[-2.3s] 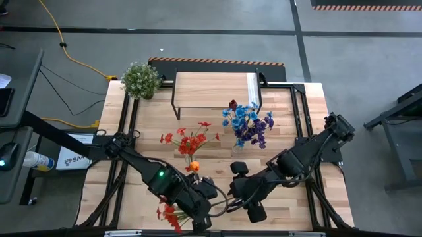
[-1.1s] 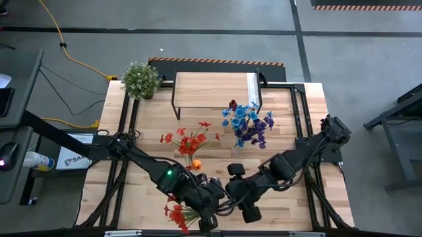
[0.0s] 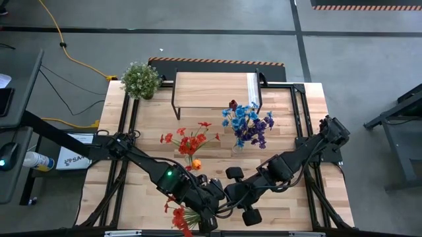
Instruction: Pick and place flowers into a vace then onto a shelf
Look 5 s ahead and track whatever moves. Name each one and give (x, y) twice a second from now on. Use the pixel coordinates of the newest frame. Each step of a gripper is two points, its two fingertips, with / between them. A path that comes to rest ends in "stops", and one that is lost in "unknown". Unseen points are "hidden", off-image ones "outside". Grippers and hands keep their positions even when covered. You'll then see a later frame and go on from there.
red flower bunch with green stems: (190, 216) (190, 219) (191, 223) (185, 228) (179, 233) (181, 229) (188, 219) (187, 195) (184, 177) (177, 180) (172, 179)
robot's left gripper: (216, 208)/(217, 210) (216, 207)/(218, 213) (217, 211)/(220, 221) (222, 205)/(224, 214) (213, 195)/(213, 205) (197, 167)/(193, 178) (195, 167)/(190, 181) (202, 172)/(197, 188) (205, 166)/(202, 183) (216, 157)/(213, 174) (217, 155)/(214, 172)
robot's right gripper: (227, 205)/(227, 203) (228, 204)/(228, 203) (232, 205)/(232, 205) (240, 211)/(240, 211) (240, 230)/(240, 230) outside (233, 207)/(233, 207) (229, 174)/(229, 174) (217, 173)/(217, 173) (214, 178)/(214, 178) (208, 176)/(208, 176)

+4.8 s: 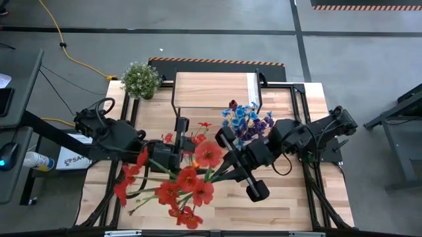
red flower bunch with green stems: (175, 182) (169, 175) (167, 176) (161, 169) (157, 160) (156, 154) (158, 152) (161, 149) (165, 148) (154, 144) (130, 144)
robot's left gripper: (217, 155)/(214, 172) (216, 150)/(215, 166) (211, 145)/(211, 159) (199, 149)/(198, 165) (200, 152)/(198, 167) (206, 154)/(204, 170) (206, 154)/(206, 163) (206, 153)/(206, 156) (205, 151)/(205, 155) (199, 143)/(199, 146) (181, 140)/(181, 143)
robot's right gripper: (211, 179)/(211, 179) (207, 175)/(207, 175) (206, 174)/(206, 174) (204, 168)/(204, 168) (202, 164)/(202, 164) (201, 159)/(201, 159) (200, 159)/(200, 159) (201, 161)/(201, 160) (208, 178)/(203, 170) (218, 189)/(209, 179) (235, 214)/(223, 202)

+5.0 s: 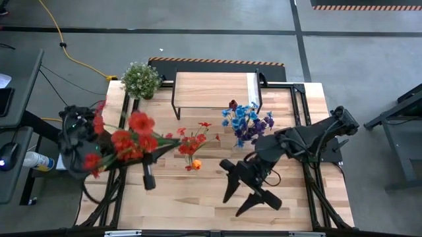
red flower bunch with green stems: (130, 144) (131, 162) (150, 178) (150, 185) (150, 188) (152, 180) (151, 169) (151, 161) (152, 159) (153, 159) (160, 157)
robot's left gripper: (181, 140)/(181, 143) (171, 164)/(172, 167) (177, 179)/(177, 182) (176, 188)/(177, 190) (175, 187)/(176, 190) (178, 176)/(179, 177) (176, 166)/(177, 167) (177, 159)/(178, 161) (177, 159)/(179, 160) (178, 161)/(180, 162) (181, 159)/(183, 161)
robot's right gripper: (235, 214)/(223, 202) (245, 227)/(231, 215) (247, 230)/(232, 219) (239, 192)/(228, 178) (264, 133)/(260, 115) (282, 116)/(280, 97) (279, 113)/(278, 94) stops

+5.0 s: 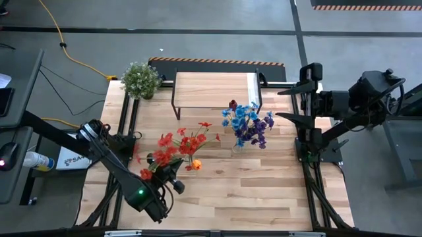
red flower bunch with green stems: (160, 157) (164, 154) (170, 153) (175, 153) (178, 153) stops
robot's left gripper: (181, 159)/(183, 161) (182, 161)/(184, 162) (186, 158)/(187, 159) (185, 159)/(187, 161) (182, 158)/(188, 163) (179, 162)/(184, 168) (170, 174)/(176, 180) (164, 183)/(169, 189) (156, 178)/(159, 185) (149, 168)/(152, 175) (149, 172)/(153, 179)
robot's right gripper: (276, 112)/(277, 94) (275, 113)/(276, 95) (275, 114)/(275, 96) (274, 115)/(274, 97) (274, 116)/(274, 98) (274, 116)/(274, 98) (274, 116)/(274, 98) (274, 115)/(274, 96) (288, 93)/(291, 77) (303, 104)/(301, 89) (305, 132)/(298, 119)

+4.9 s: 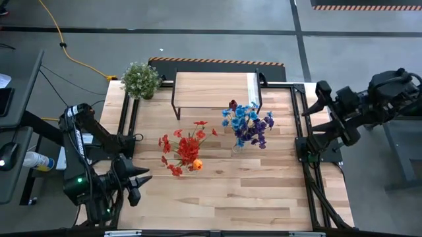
robot's left gripper: (149, 171)/(152, 178) (153, 178)/(157, 185) (165, 174)/(171, 179) (172, 175)/(179, 180) (177, 180)/(183, 185) (178, 179)/(183, 185) (181, 173)/(187, 178) (182, 174)/(188, 179) (179, 173)/(191, 182) (181, 170)/(194, 180) (183, 167)/(195, 178)
robot's right gripper: (305, 130)/(299, 117) (308, 119)/(305, 107) (319, 113)/(315, 101) stops

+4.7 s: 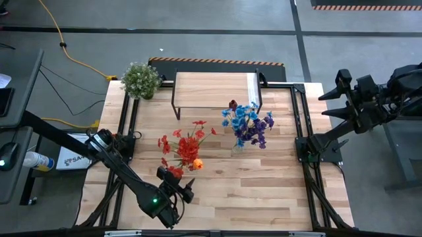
red flower bunch with green stems: (179, 154) (180, 153) (181, 152) (182, 151) (182, 151) (183, 149) (181, 149) (178, 146) (172, 129) (166, 113) (166, 85)
glass vase with red and orange flowers: (189, 149) (189, 149) (190, 149) (191, 149) (191, 149) (190, 148) (189, 146) (186, 142) (182, 126) (178, 110) (177, 83)
robot's left gripper: (182, 168)/(195, 179) (184, 164)/(197, 175) (185, 159)/(198, 170) (186, 159)/(199, 168) (186, 155)/(199, 164) (188, 149)/(201, 157) (192, 151)/(199, 156) (191, 151)/(198, 156) (189, 144)/(197, 149) (186, 123)/(195, 127) (180, 96)/(190, 98)

